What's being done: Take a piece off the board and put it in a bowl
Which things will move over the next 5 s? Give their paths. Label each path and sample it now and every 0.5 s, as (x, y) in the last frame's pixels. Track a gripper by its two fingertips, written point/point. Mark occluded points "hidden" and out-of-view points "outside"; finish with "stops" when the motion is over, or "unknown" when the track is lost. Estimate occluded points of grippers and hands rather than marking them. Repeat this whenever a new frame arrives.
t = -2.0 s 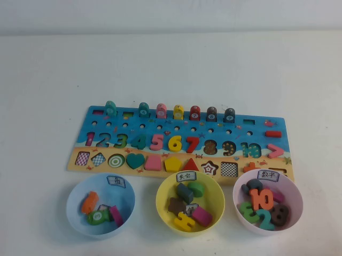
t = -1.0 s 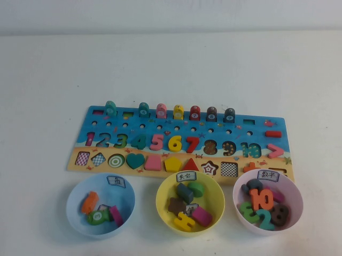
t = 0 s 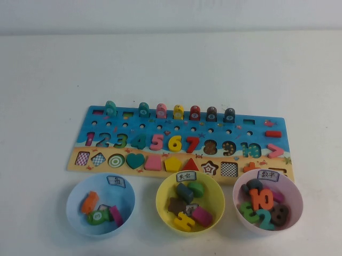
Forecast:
blue and tan puzzle board: (183, 145) (183, 145) (183, 145) (183, 145) (183, 145) (183, 145) (183, 144) (182, 142) (183, 140) (183, 138) (183, 136)
robot's right gripper: outside outside (271, 83)/(272, 82) (214, 107)/(217, 88) (201, 107)/(205, 87) (207, 115)/(211, 97) (208, 119)/(212, 102) (206, 112)/(207, 108) (209, 111)/(210, 107) (209, 111)/(210, 107) (206, 103)/(207, 99)

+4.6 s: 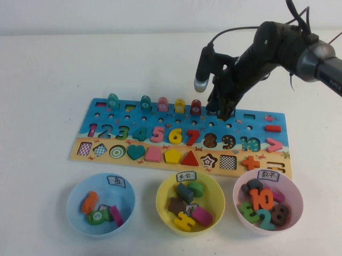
brown fish piece with number 8: (212, 108) (212, 107) (211, 105) (237, 116) (262, 165) hidden (103, 203) (104, 201) stops
robot's right gripper: (209, 110)/(210, 105) (205, 103)/(206, 99) (208, 104)/(209, 100) (222, 88)/(224, 83) (265, 174)/(266, 169) (192, 190)/(193, 184) (106, 188)/(107, 182) (102, 204)/(106, 185) (141, 179)/(141, 179) (235, 123)/(236, 122) outside

